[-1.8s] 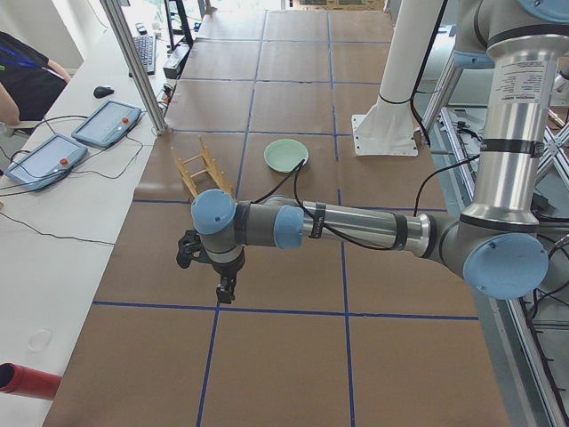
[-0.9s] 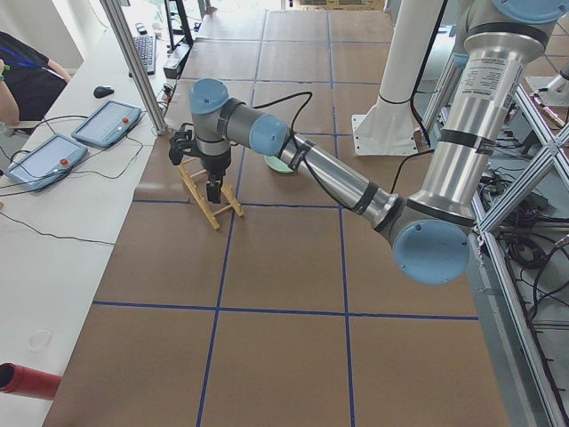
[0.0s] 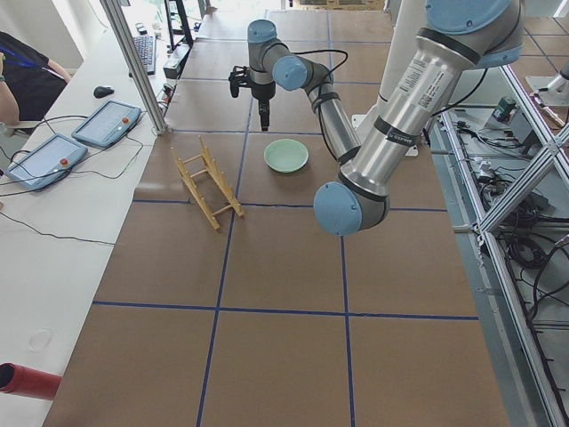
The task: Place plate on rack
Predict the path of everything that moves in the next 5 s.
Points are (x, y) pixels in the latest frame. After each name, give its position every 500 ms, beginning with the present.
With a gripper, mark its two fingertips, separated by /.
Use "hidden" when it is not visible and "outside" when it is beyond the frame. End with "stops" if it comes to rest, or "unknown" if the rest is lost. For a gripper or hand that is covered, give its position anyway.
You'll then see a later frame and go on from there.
light green plate: (286, 155) (286, 155) (286, 155) (286, 155) (286, 155) (286, 155) (287, 155) (287, 156) (282, 136) (253, 114) (233, 107)
robot's left gripper: (265, 131)/(264, 113) (278, 130)/(278, 115) (284, 138)/(283, 124) (286, 145)/(285, 132) (286, 148)/(285, 135) (285, 150)/(284, 138) (285, 149)/(284, 140) (285, 143)/(285, 142) (281, 120)/(281, 119) (252, 93)/(252, 92) (227, 74)/(227, 74)

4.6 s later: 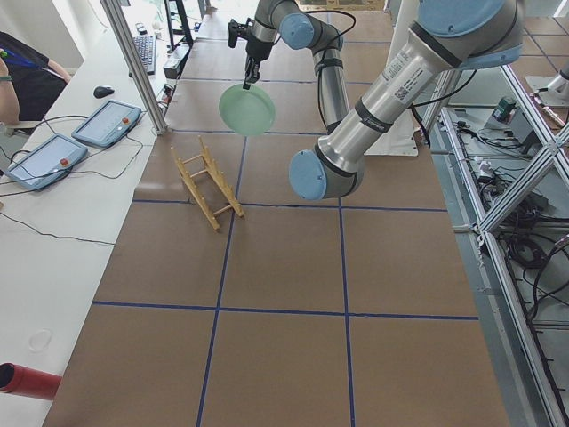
light green plate: (247, 109) (230, 107) (213, 104) (205, 106) (199, 108) (200, 104) (195, 110) (188, 118) (185, 125) (187, 132) (188, 139)
robot's left gripper: (247, 90)/(247, 89) (224, 71)/(224, 71) (209, 73)/(209, 72) (206, 77)/(206, 76) (197, 82)/(197, 81) (200, 78)/(200, 77) (188, 88)/(188, 87) (182, 98)/(182, 97) (180, 103)/(180, 103) (180, 110)/(179, 109) (182, 117)/(182, 116)

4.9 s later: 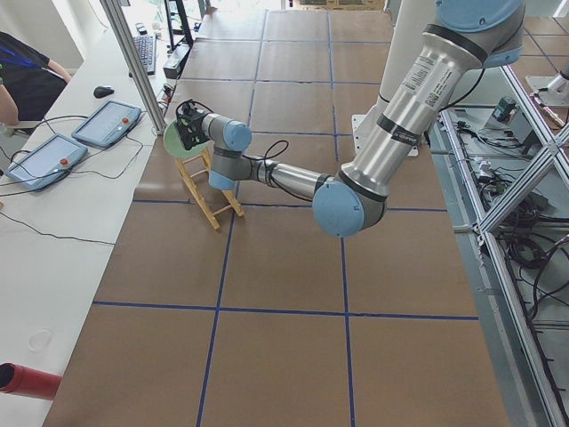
robot's left gripper: (182, 115)/(182, 114) (182, 122)/(182, 122) (182, 126)/(181, 126) (185, 135)/(180, 121) (187, 141)/(181, 117) (184, 143)/(183, 118) (189, 149)/(193, 124) (185, 167)/(194, 146) (178, 202)/(194, 183) (197, 249)/(211, 225) (231, 305)/(240, 274)

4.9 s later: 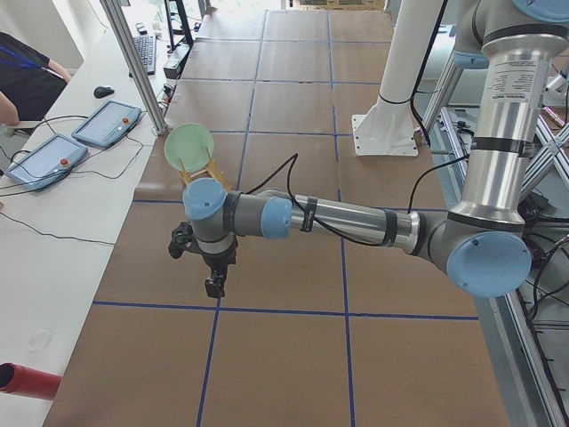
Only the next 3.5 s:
robot's left gripper: (221, 293)/(232, 264) (245, 318)/(252, 285) (244, 318)/(252, 285) (243, 324)/(251, 291) (243, 324)/(250, 291) (242, 323)/(250, 290) stops

